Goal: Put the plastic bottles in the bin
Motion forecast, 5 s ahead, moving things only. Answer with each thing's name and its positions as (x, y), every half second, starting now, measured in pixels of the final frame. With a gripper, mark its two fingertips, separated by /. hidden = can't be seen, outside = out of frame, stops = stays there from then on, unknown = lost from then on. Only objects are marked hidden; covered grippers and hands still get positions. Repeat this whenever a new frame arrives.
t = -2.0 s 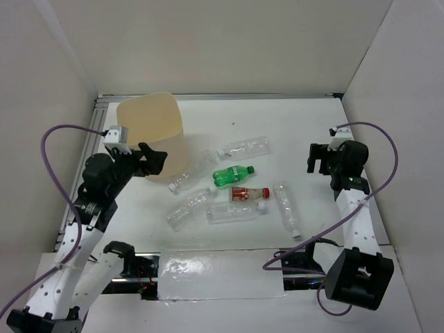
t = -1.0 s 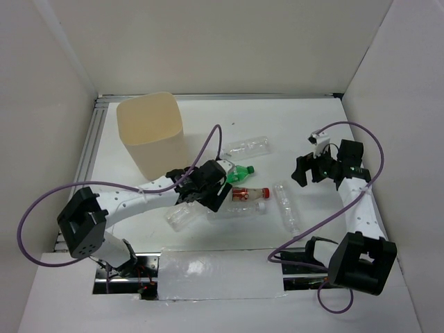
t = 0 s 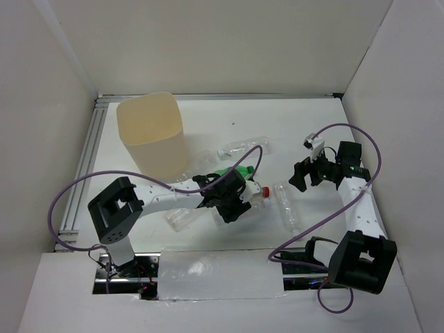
wide clear plastic bottle: (238, 211) (245, 158) (175, 93) (151, 90) hidden (164, 130) stops
slim clear plastic bottle: (287, 210) (287, 210) (287, 210) (287, 211) (287, 212) (290, 212) (286, 175) (264, 114) (217, 80) (178, 100) (168, 132)
robot's left gripper: (229, 207)/(235, 220) (227, 166)/(236, 179) (163, 97)/(178, 100) (140, 112)/(164, 112) (187, 135)/(209, 149) (200, 191)/(218, 207) (191, 193)/(211, 207) (193, 202)/(212, 216) (192, 208)/(213, 221) (185, 209)/(207, 219) (179, 203)/(200, 213)
robot's right gripper: (290, 181)/(305, 168) (290, 181)/(301, 172) (290, 181)/(300, 172) (280, 188)/(294, 179) (277, 194)/(291, 185) (278, 194)/(290, 186) (276, 156)/(287, 146) (259, 95)/(270, 82) (213, 54)/(224, 35) (157, 84)/(166, 68) (198, 73)/(213, 56)

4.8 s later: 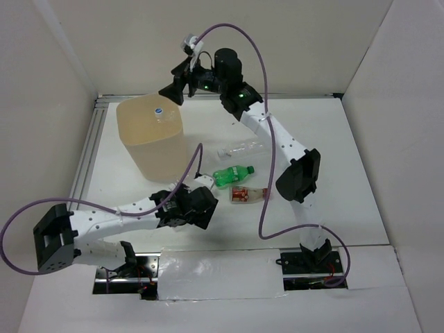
clear bottle with white cap: (190, 208) (193, 206) (215, 191) (170, 103) hidden hidden hidden hidden hidden hidden hidden
red-capped bottle with red label: (249, 194) (249, 194) (250, 195) (250, 196) (250, 196) (250, 196) (247, 175) (212, 124) (155, 107) (152, 120) (153, 125)
robot's left gripper: (183, 207)/(205, 217) (180, 196)/(200, 206) (206, 195)/(216, 202) (176, 106)/(191, 108) (119, 111)/(142, 108) (144, 118)/(172, 122) (189, 184)/(210, 197) (187, 200)/(207, 212) (189, 205)/(209, 217) (193, 187)/(213, 200) (196, 156)/(215, 169)
robot's right gripper: (160, 90)/(172, 71) (263, 106)/(279, 94) (271, 150)/(276, 144) (268, 184)/(274, 164) (255, 195)/(258, 174) (247, 204)/(247, 185) (250, 204)/(249, 190) (223, 108)/(228, 90) (152, 120)/(154, 103) (178, 93)/(187, 76) (276, 124)/(287, 117)

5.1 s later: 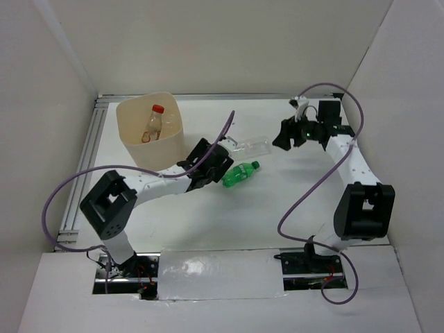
clear bottle with white cap: hidden (195, 173) (196, 175) (190, 148) (157, 102) (144, 119) hidden (142, 118) stops
green soda bottle: (239, 173) (239, 173) (239, 173) (239, 173) (239, 173) (239, 173) (239, 174) (233, 173) (192, 143) (151, 113) (149, 132)
robot's left gripper: (197, 155)/(215, 168) (194, 156)/(209, 168) (198, 161)/(209, 171) (213, 123)/(229, 132) (141, 86)/(160, 85) (121, 100)/(148, 98) (154, 116)/(181, 123) (164, 180)/(187, 186) (167, 191)/(189, 196) (166, 195)/(188, 199) (168, 197)/(189, 200)
robot's right gripper: (273, 142)/(284, 135) (275, 151)/(288, 140) (274, 154)/(286, 143) (279, 160)/(281, 158) (267, 174)/(273, 162) (263, 189)/(265, 169) (243, 184)/(239, 161) (238, 186)/(233, 172) (190, 96)/(194, 75) (142, 120)/(145, 104) (162, 104)/(166, 80)

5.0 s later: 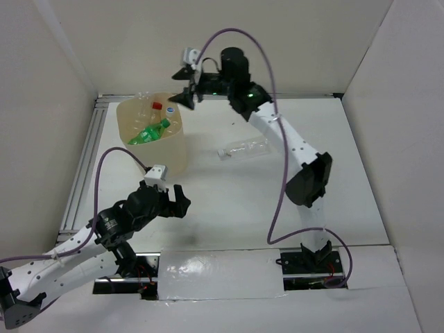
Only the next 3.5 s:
clear bottle with blue-white cap: (244, 148) (244, 148) (243, 146) (230, 132) (156, 102) (138, 128) (140, 125) (141, 121)
robot's left gripper: (168, 197)/(190, 201) (173, 198)/(194, 203) (178, 202)/(199, 208) (178, 202)/(199, 208) (177, 202)/(198, 208) (173, 203)/(194, 208) (173, 204)/(194, 209) (184, 199)/(205, 208)
robot's right gripper: (170, 99)/(173, 79) (247, 144)/(246, 123) (249, 159)/(245, 140) (237, 139)/(236, 127) (166, 104)/(165, 87) (149, 133)/(144, 109) (161, 126)/(156, 98) (251, 108)/(272, 91)

